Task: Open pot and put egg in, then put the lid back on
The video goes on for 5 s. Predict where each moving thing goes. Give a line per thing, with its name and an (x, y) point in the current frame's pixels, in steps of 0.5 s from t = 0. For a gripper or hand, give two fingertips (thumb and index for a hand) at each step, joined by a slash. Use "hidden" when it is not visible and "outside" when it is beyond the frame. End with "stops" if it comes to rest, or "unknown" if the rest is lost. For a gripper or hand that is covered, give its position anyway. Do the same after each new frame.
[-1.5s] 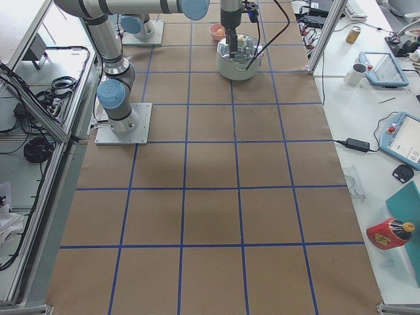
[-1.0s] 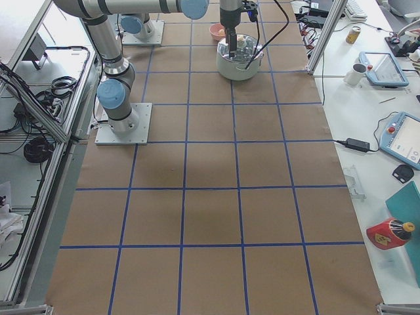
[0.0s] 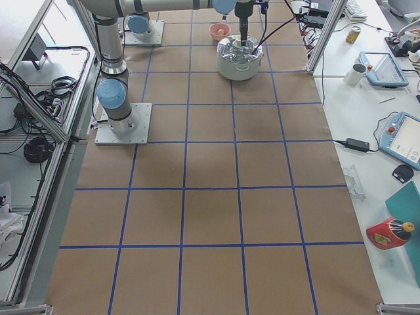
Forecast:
glass pot lid: (240, 48) (240, 48) (240, 48) (240, 48) (241, 47) (244, 46) (247, 45) (247, 56) (243, 62) (241, 63) (239, 65)
robot's left gripper: (223, 13)/(224, 21) (220, 23)/(221, 31) (219, 27)/(220, 35) (219, 30)/(219, 37) (219, 32)/(219, 37) (220, 31)/(220, 35) (221, 24)/(221, 28) (228, 16)/(229, 20) (233, 28)/(235, 32) (233, 51)/(235, 55) (232, 57)/(233, 61)
robot's right gripper: (244, 33)/(244, 45) (245, 33)/(244, 44) (240, 37)/(239, 47) (239, 38)/(239, 48) (240, 40)/(240, 48) (241, 39)/(241, 45) (247, 33)/(247, 39) (247, 45)/(249, 51) (242, 53)/(243, 60) stops

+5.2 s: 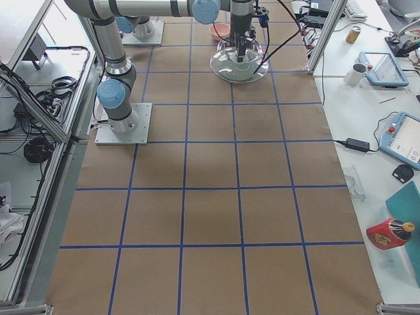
glass pot lid: (239, 65) (240, 59) (240, 53) (241, 47) (240, 46) (238, 44) (236, 43) (236, 44) stops
robot's left gripper: (232, 56)/(234, 61) (232, 46)/(235, 53) (222, 26)/(225, 34) (210, 9)/(212, 17) outside/(215, 2) outside outside stops
robot's right gripper: (239, 55)/(240, 61) (239, 54)/(240, 61) (239, 48)/(240, 55) (241, 38)/(241, 45) (240, 37)/(240, 44) (239, 35)/(239, 42) (236, 36)/(236, 42) (237, 38)/(236, 44) stops

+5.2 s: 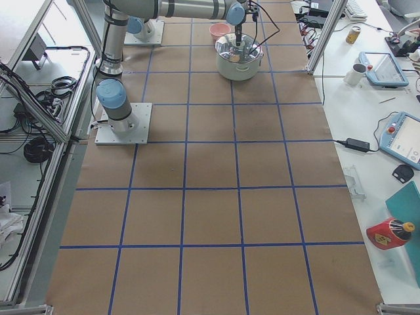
yellow drink can: (353, 35) (353, 35) (353, 35) (353, 35) (353, 35) (359, 31) (368, 25) hidden hidden hidden hidden
human hand: outside outside outside outside (382, 28)/(371, 24) (378, 26)/(367, 23) (373, 24)/(362, 21) outside outside outside outside
robot's right gripper: (238, 40)/(239, 46) (240, 40)/(240, 46) (240, 41)/(240, 46) (240, 41)/(240, 46) (241, 40)/(241, 46) (241, 40)/(241, 46) (240, 41)/(241, 46) (240, 41)/(241, 47) (239, 36)/(240, 45) (238, 29)/(239, 40) (240, 39)/(239, 51)

